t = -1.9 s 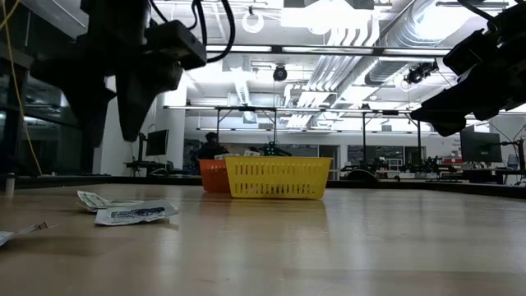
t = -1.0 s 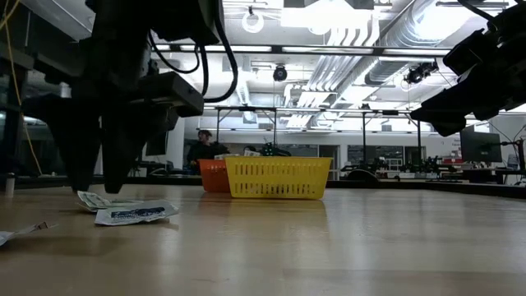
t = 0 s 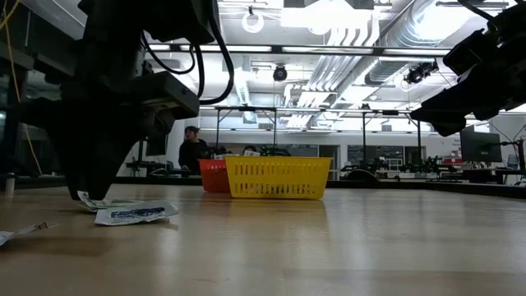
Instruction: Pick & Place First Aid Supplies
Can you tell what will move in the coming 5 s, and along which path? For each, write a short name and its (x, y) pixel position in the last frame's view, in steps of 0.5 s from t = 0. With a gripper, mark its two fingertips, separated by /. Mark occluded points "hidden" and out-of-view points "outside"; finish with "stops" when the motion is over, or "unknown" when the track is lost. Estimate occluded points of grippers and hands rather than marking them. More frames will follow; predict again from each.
green and white packet: (111, 202) (114, 205) (161, 187) (214, 135) (240, 125) (235, 128) (229, 131) (226, 147) hidden hidden hidden
white packet with blue label: (136, 214) (124, 215) (106, 217) stops
robot's left gripper: (77, 200)/(92, 200) (85, 200)/(87, 200) (116, 173)/(116, 173) (183, 115)/(183, 115) (215, 115)/(215, 115) (212, 122)/(212, 122) (216, 124)/(216, 124) (218, 142)/(218, 142) (227, 152)/(227, 152) (233, 160)/(233, 160) (217, 157)/(216, 157)

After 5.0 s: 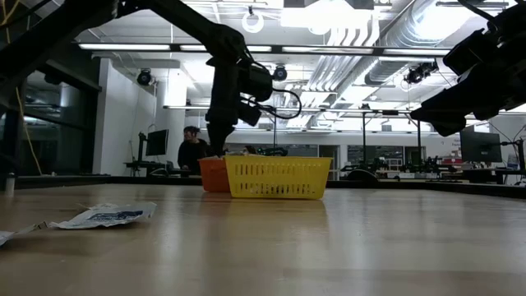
small thin white packet: (105, 207) (105, 207) (105, 207) (105, 207) (105, 207) (105, 207) (105, 207) (108, 208) (116, 205) (181, 155) (253, 100)
white packet with blue label: (106, 217) (106, 217) (106, 217) (106, 217) (106, 217) (106, 217) (106, 217) (106, 217) (107, 216) (111, 224) (113, 226)
robot's left gripper: (217, 157)/(216, 157) (203, 129)/(205, 129) (188, 88)/(192, 87) (137, 99)/(143, 99) (123, 133)/(123, 129) (117, 178)/(113, 178) (116, 200)/(112, 202) (103, 219)/(99, 221) (97, 223)/(97, 223) (170, 167)/(170, 167) (250, 95)/(250, 95)

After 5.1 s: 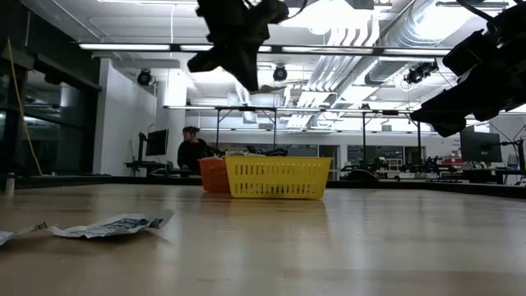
small thin white packet: (267, 89) (261, 103) (261, 120) (258, 143) (257, 154) hidden hidden hidden hidden hidden hidden
robot's left gripper: (253, 94)/(253, 94) (252, 103)/(252, 103) (253, 119)/(253, 119) (249, 143)/(249, 143) (249, 155)/(249, 155) (246, 153)/(253, 151) (230, 132)/(232, 131) (208, 114)/(208, 114) (204, 84)/(204, 84) (219, 96)/(201, 84) (177, 181)/(126, 171)

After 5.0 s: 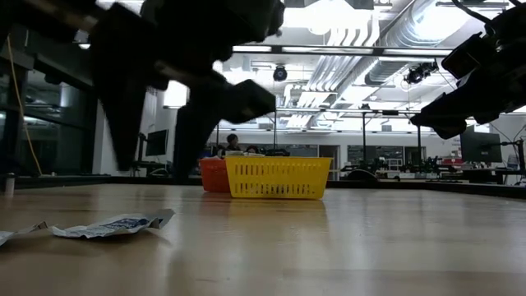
white packet with blue label: (113, 226) (113, 226) (120, 226) (155, 220) (291, 97) (333, 61) (312, 87) (288, 115) (265, 143) hidden hidden
robot's left gripper: (177, 181)/(126, 171) (185, 230)/(127, 229) (180, 257)/(134, 260) (170, 250)/(168, 251) (326, 82)/(326, 82) (337, 61)/(337, 61) (308, 84)/(308, 84) (273, 118)/(273, 118) (263, 156)/(263, 156) (261, 164)/(265, 163) (261, 164)/(272, 162)

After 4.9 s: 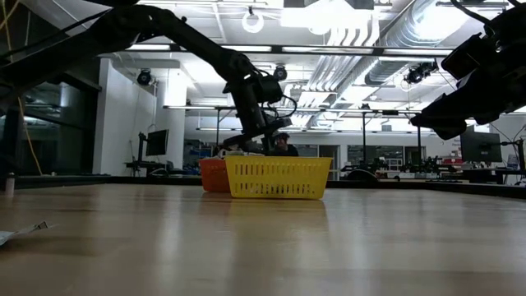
white packet with dark print: (8, 235) (8, 235) (8, 235) (8, 235) (8, 235) (8, 235) (8, 237) (7, 239) (7, 241) (20, 242) (87, 217)
robot's left gripper: (261, 164)/(271, 162) (258, 148)/(267, 146) (238, 118)/(240, 118) (253, 85)/(254, 84) (249, 46)/(252, 44) (206, 32)/(214, 16) (120, 129)/(100, 123) (41, 221)/outside (46, 278)/outside outside (54, 294)/(53, 294)

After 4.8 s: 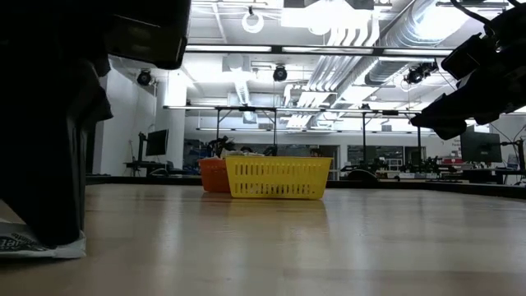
white packet with dark print: (29, 243) (175, 180) (262, 140) (309, 116) (296, 135) hidden hidden hidden hidden hidden hidden
robot's left gripper: outside (166, 219)/(166, 219) (308, 117)/(308, 117) (304, 120)/(304, 120) (295, 146)/(295, 146) (292, 162)/(292, 162) (290, 160)/(299, 161) (310, 114)/(316, 112) (297, 56)/(297, 55) outside outside

